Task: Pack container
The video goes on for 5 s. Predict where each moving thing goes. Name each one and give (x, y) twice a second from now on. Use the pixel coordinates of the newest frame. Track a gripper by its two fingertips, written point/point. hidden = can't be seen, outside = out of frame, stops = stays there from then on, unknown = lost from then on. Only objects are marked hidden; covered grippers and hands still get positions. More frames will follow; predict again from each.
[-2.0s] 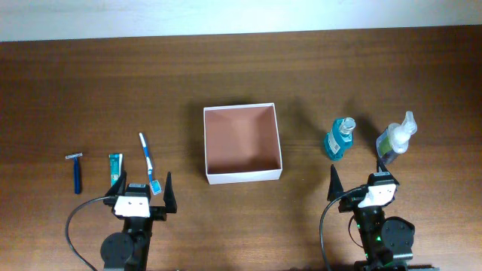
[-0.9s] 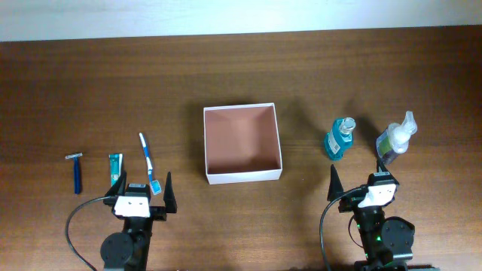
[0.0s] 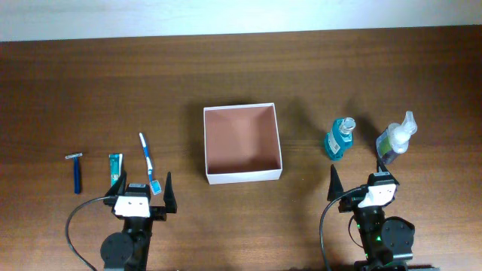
robot's left gripper: (127, 172)/(167, 174) (127, 172)/(167, 174) (126, 174)/(167, 175) (116, 165)/(160, 166) (127, 156)/(168, 155) stops
robot's right gripper: (333, 166)/(372, 161) (333, 166)/(372, 161) (331, 168)/(370, 162) (338, 155)/(379, 149) (336, 126)/(378, 123) (327, 129)/(363, 127) (334, 129)/(363, 128) (339, 129)/(356, 128) (334, 129)/(349, 128) (338, 129)/(346, 129) (340, 130)/(344, 130)

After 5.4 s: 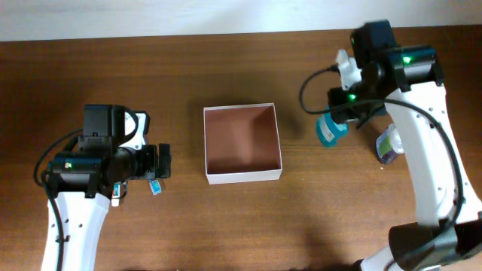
teal mouthwash bottle: (334, 125) (242, 120) (223, 129) stops
robot's right gripper: (333, 114)/(338, 113) (239, 110)/(245, 108) (220, 118)/(225, 117) (213, 119)/(230, 117) (239, 101)/(270, 96) (400, 97)/(441, 111) (395, 114)/(431, 126) (388, 121)/(418, 131) (397, 125)/(408, 129) (399, 126)/(406, 128) (397, 128)/(403, 131)

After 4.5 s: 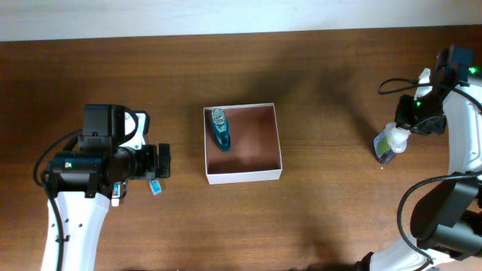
clear soap pump bottle: (393, 139) (389, 143) (328, 136) (266, 129) (255, 126) (245, 124) stops
robot's right gripper: (399, 126)/(406, 128) (397, 128)/(403, 131) (353, 100)/(362, 100) (268, 105)/(276, 104) (250, 104)/(257, 104) (244, 105)/(250, 104) (242, 106)/(252, 105) (238, 110)/(254, 109) (242, 96)/(265, 91) (358, 76)/(391, 82) (372, 142)/(410, 149)

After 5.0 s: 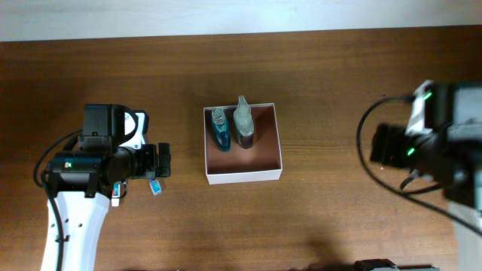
blue and white toothbrush: (150, 163) (150, 163) (150, 163) (150, 163) (150, 163) (150, 163) (150, 164) (151, 153) (197, 148) hidden hidden
robot's left gripper: (128, 159)/(169, 158) (128, 160)/(168, 154) (136, 157)/(170, 150) (135, 161)/(166, 153) (146, 161)/(157, 158) (149, 161)/(155, 160) (150, 160)/(152, 159) (151, 161)/(151, 160) (193, 129)/(194, 129) (252, 137)/(253, 138) (254, 144)/(254, 145)
robot's right gripper: (372, 142)/(410, 149) (340, 179)/(380, 186) (339, 179)/(379, 186) (339, 180)/(379, 186) (339, 180)/(379, 186) (339, 180)/(379, 187) (339, 181)/(379, 188) (343, 161)/(383, 171) (401, 168)/(409, 175) (400, 170)/(403, 173) (391, 178)/(394, 181)

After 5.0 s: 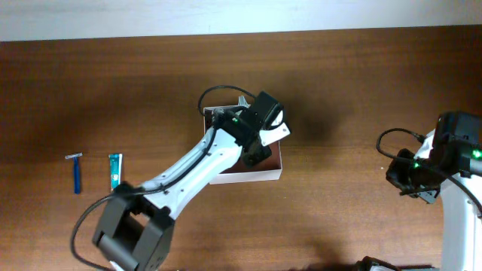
teal toothpaste tube: (115, 179) (115, 179) (115, 179) (115, 179) (117, 179) (124, 177) (137, 157) hidden hidden hidden hidden
robot's left gripper: (254, 144)/(254, 145) (247, 149)/(253, 157) (223, 117)/(244, 134) (91, 150)/(120, 141) (114, 180)/(139, 172) (124, 178)/(135, 174) (130, 176)/(132, 175) (220, 127)/(222, 129) (247, 144)/(248, 146) (247, 149)/(248, 151) (236, 140)/(243, 153)
robot's right gripper: (391, 178)/(394, 181) (390, 180)/(393, 182) (389, 179)/(395, 182) (376, 171)/(407, 190) stops

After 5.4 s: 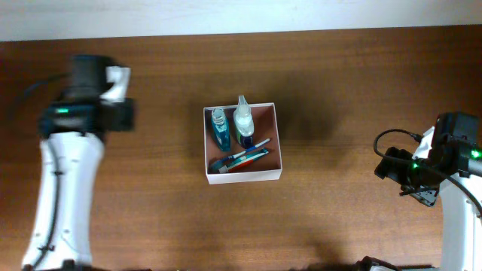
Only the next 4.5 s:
blue disposable razor: hidden (76, 172) (76, 172) (77, 172) (79, 171) (79, 171) hidden hidden (240, 155) (240, 157)
robot's left gripper: (105, 112)/(132, 113) (63, 159)/(85, 150) (71, 178)/(90, 167) (75, 180)/(94, 169) (83, 174)/(86, 172) (84, 174)/(85, 173) (122, 118)/(124, 118) (238, 136)/(239, 139) (237, 151)/(241, 159) (197, 110)/(224, 136)
robot's right gripper: (376, 170)/(407, 189) (376, 170)/(407, 189) (377, 170)/(407, 189) (377, 170)/(407, 189) (377, 171)/(408, 189) (377, 171)/(408, 190) (377, 171)/(408, 190) (377, 171)/(408, 190) (377, 171)/(408, 190) (361, 158)/(397, 172)

